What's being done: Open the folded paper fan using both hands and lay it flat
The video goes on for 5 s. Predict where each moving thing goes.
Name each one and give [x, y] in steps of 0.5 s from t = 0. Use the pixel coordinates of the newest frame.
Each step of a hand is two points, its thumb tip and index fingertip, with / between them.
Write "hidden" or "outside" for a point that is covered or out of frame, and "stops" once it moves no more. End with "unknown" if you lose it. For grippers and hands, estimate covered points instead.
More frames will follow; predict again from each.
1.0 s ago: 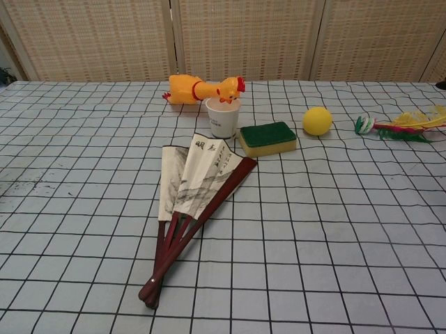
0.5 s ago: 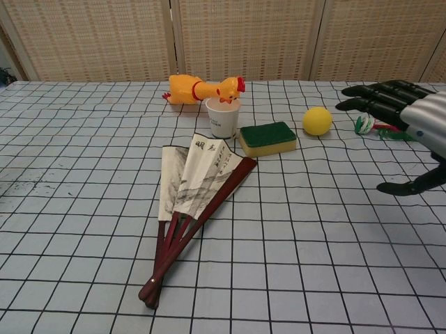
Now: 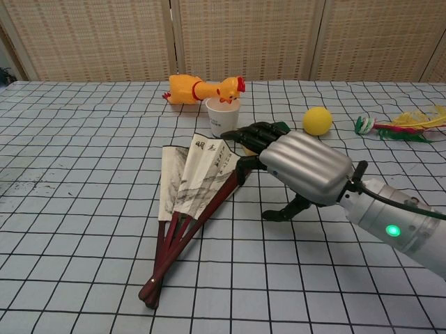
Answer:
paper folding fan: [195, 198] [195, 198] [191, 196] [180, 188] [128, 154] [86, 118] [77, 103] [74, 99] [70, 97] [68, 95] [91, 83]
left robot hand: outside outside outside outside outside outside [1, 148]/[15, 137] [22, 151]/[17, 128] [43, 147]/[33, 125] [57, 127]/[42, 111] [40, 118]/[29, 108]
right robot hand: [263, 215]/[241, 184] [220, 221]/[203, 191] [210, 212]/[202, 197] [193, 195]/[190, 186] [152, 142]/[152, 133] [117, 89]/[121, 79] [103, 67]/[109, 55] [98, 63]/[105, 51] [95, 62]/[103, 51] [98, 61]/[107, 49] [125, 40]/[132, 28]

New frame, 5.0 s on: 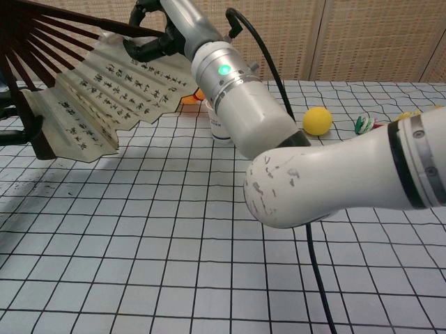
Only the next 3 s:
paper folding fan: [91, 83] [102, 65] [111, 70] [122, 83] [129, 115] [170, 150] [204, 177]
left robot hand: [40, 118]/[29, 108] [11, 103]/[7, 90] outside outside outside [5, 193]/[15, 145] outside
right robot hand: [125, 40]/[132, 28] [164, 25]/[169, 12] [199, 33]/[202, 21] [222, 55]/[224, 45] [226, 92]/[227, 83] [265, 148]/[261, 137] [336, 193]/[279, 135]

